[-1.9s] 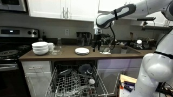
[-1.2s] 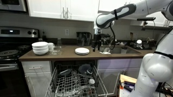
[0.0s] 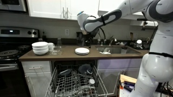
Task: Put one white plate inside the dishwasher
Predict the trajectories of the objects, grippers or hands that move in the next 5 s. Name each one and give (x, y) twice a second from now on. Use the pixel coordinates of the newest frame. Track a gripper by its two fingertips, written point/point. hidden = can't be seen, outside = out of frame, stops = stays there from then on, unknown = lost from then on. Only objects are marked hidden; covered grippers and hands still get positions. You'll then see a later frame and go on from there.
gripper: (93, 43)/(90, 48) (89, 40)/(87, 46) (83, 40)/(81, 45) (83, 41)/(81, 46) (80, 45)/(77, 51) (78, 46)/(75, 51) (78, 47)/(75, 52) (79, 47)/(76, 52) (78, 48)/(77, 51) stops

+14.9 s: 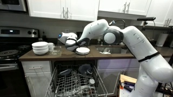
gripper: (79, 48)/(77, 51) (80, 47)/(77, 52) (80, 49)/(78, 52) (79, 51)/(79, 52) (79, 51)/(79, 52) (78, 51)/(78, 51) (77, 51)/(77, 51) (77, 51)/(76, 51) (76, 51)/(76, 51) (76, 50)/(75, 52) (76, 48)/(74, 53)

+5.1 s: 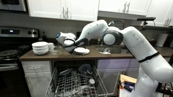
gripper: (77, 48)/(74, 53) (77, 50)/(75, 53) (77, 51)/(76, 52) (77, 51)/(77, 51) (78, 51)/(77, 51) (79, 50)/(79, 51) (80, 48)/(79, 49) (77, 48)/(77, 49) (76, 47)/(75, 51) stops

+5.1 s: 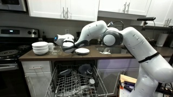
gripper: (77, 47)/(75, 52) (77, 49)/(76, 52) (78, 49)/(76, 53) (78, 51)/(77, 52) stops

